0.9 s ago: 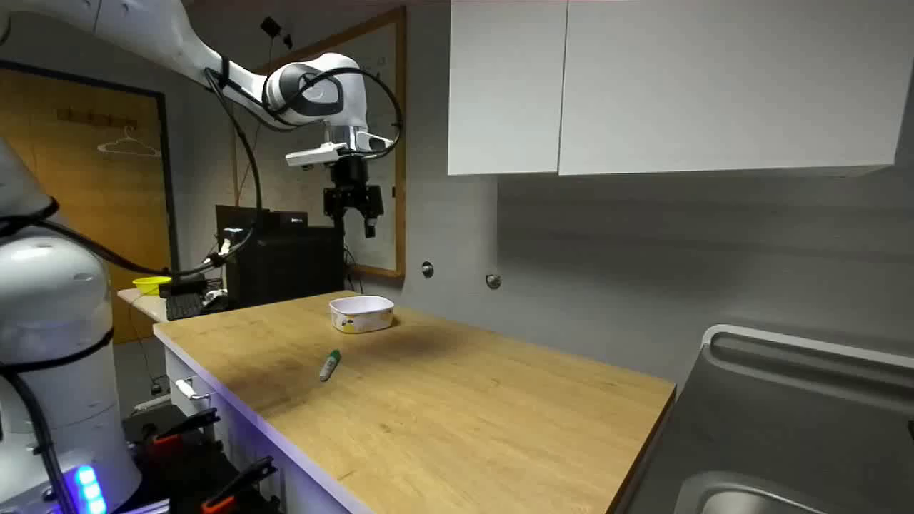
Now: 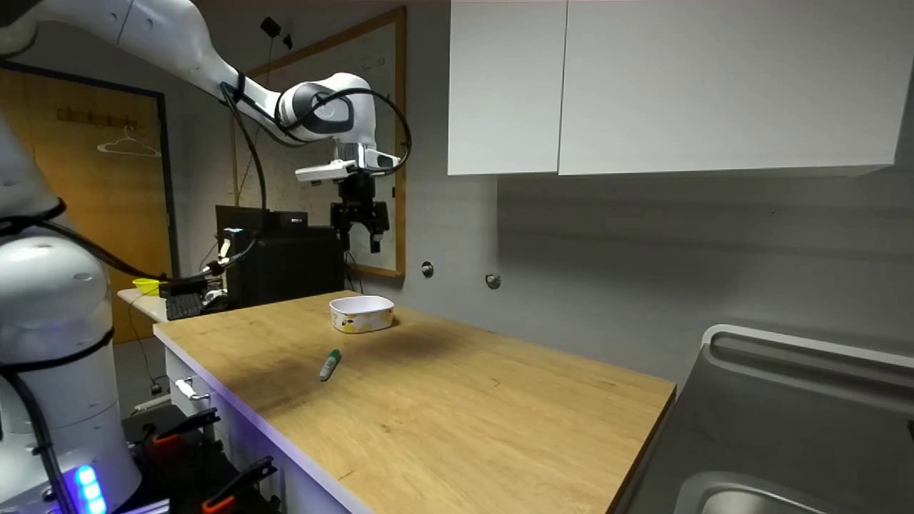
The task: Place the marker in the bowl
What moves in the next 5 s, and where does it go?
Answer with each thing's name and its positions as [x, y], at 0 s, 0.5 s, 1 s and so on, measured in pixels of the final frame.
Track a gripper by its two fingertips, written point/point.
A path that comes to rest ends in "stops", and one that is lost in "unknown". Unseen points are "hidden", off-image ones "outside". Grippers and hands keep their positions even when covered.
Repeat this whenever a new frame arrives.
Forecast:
green-capped marker: [330, 366] [330, 366] [330, 366] [330, 366] [326, 366] [329, 349] [337, 322] [344, 295] [341, 281] [341, 275] [359, 276]
gripper: [376, 251]/[348, 249] [377, 313]/[347, 307] [369, 341]/[337, 335] [351, 361]/[316, 354] [338, 368]/[314, 364] [328, 366]/[321, 364] [342, 336]/[336, 335] [358, 292]/[351, 292] [342, 280]/[337, 279] [344, 276]/[339, 276] [362, 281]/[357, 281]

